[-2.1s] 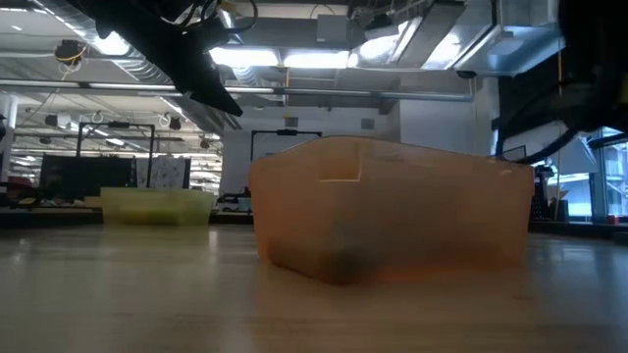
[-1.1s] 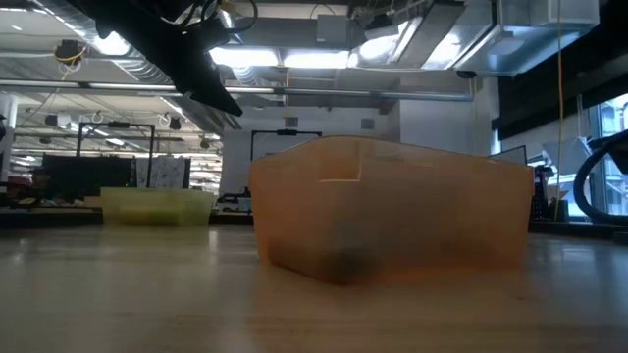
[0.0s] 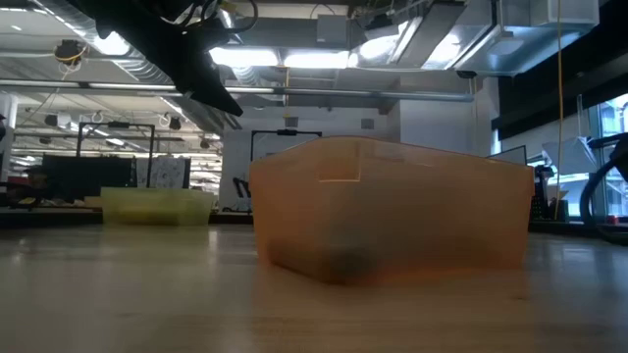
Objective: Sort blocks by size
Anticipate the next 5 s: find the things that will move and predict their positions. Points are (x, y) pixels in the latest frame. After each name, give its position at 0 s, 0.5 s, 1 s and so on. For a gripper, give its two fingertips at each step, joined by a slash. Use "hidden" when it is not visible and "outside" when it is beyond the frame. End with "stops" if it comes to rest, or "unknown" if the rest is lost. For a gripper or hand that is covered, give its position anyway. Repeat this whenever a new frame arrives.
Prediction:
small blue block: hidden hidden (606, 174) (533, 157) (433, 144) (372, 131) hidden hidden hidden hidden hidden
robot's left gripper: (238, 112)/(239, 113) (238, 112)/(239, 113) (238, 112)/(239, 113) (238, 112)/(239, 113) (238, 112)/(239, 113) (239, 111)/(240, 113) (248, 103)/(250, 103) stops
robot's right gripper: outside outside outside (509, 151)/(504, 142) (412, 141)/(419, 136) (351, 122)/(361, 121) (325, 141)/(335, 141) (325, 171)/(334, 173) (321, 171)/(336, 174) (344, 124)/(357, 130) (408, 105)/(418, 115)

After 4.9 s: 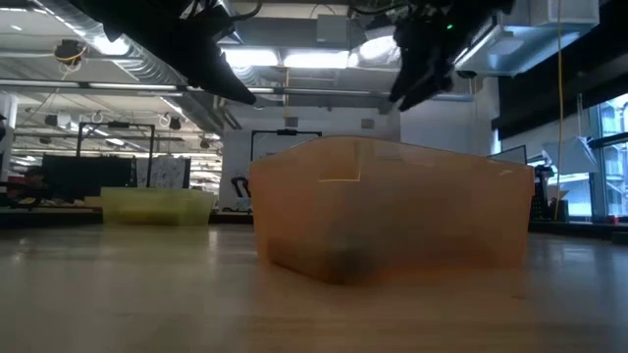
green block: hidden hidden hidden hidden hidden hidden hidden hidden hidden (615, 150) (535, 146)
robot's right gripper: (391, 101)/(401, 110) (469, 119)/(476, 129) (536, 122)/(542, 138) outside outside outside outside outside outside outside (514, 145)/(512, 143)

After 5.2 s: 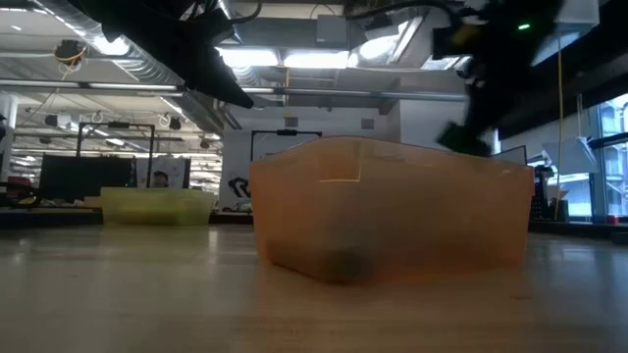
green block: (464, 143) (383, 135) (319, 128) hidden hidden hidden hidden hidden hidden hidden hidden
robot's right gripper: (464, 146)/(464, 145) (359, 116)/(361, 116) (315, 145)/(317, 145) (308, 167)/(310, 167) (307, 161)/(310, 161) (310, 167)/(312, 167) (316, 162)/(319, 162) (299, 155)/(302, 155) (301, 163)/(311, 165) (309, 134)/(317, 136) (365, 96)/(369, 100)

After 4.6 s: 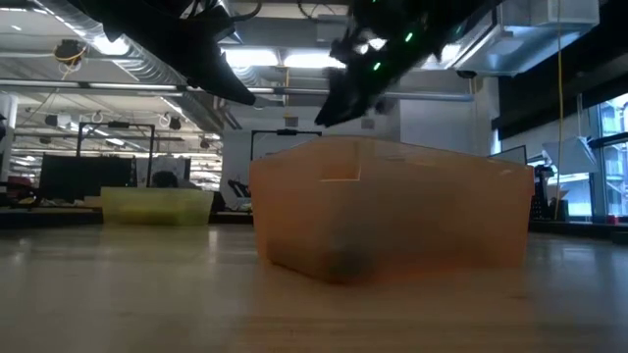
long dark blue block: hidden hidden hidden hidden hidden hidden hidden hidden hidden (442, 76) (416, 65)
robot's right gripper: (316, 124)/(325, 126) (378, 96)/(381, 101) (458, 99)/(456, 109) (561, 92)/(546, 109) outside outside outside outside (621, 185)/(598, 179) (465, 99)/(460, 102) (410, 60)/(405, 71)

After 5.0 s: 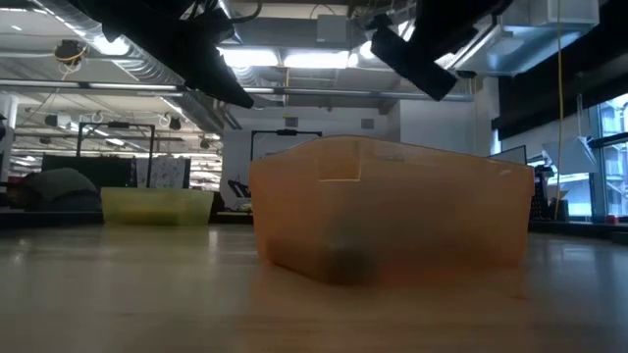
long dark blue block: (413, 64) (419, 138) (422, 178) (437, 250) stops
robot's right gripper: (408, 63)/(403, 74) (417, 153)/(407, 156) (412, 159)/(402, 160) (401, 134)/(390, 140) (454, 92)/(447, 95) (518, 100)/(514, 99) (602, 153)/(612, 150) outside outside outside outside

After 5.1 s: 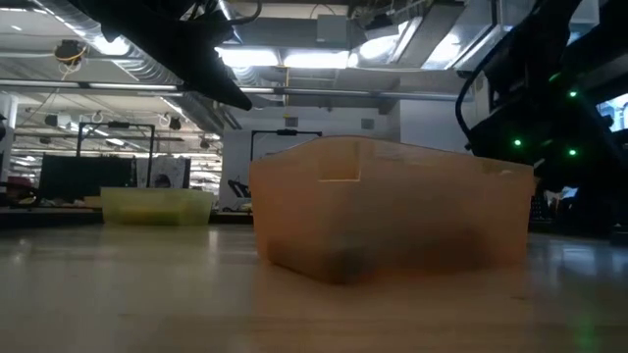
long dark gray block: hidden hidden (564, 238) (564, 238) (564, 238) (562, 238) (537, 225) (484, 192) (431, 159) (413, 140) (416, 139)
robot's right gripper: outside (554, 224)/(556, 222) (542, 190)/(543, 189) (560, 213)/(576, 204) (555, 246)/(581, 240) (554, 247)/(578, 242) (547, 242)/(556, 241) (498, 214)/(506, 213) (420, 163)/(426, 170) (399, 102)/(400, 121) (418, 141)/(414, 163)

